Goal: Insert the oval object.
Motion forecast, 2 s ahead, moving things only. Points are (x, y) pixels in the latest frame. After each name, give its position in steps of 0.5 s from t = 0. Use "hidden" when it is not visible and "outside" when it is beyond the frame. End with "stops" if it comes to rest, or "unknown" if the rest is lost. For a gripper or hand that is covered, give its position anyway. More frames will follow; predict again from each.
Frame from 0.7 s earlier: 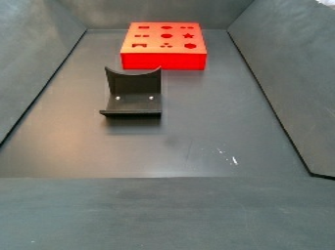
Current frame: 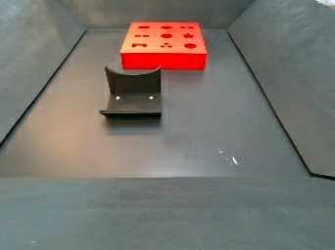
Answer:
yellow oval peg: hidden hidden (168, 4) (166, 9) (166, 13)

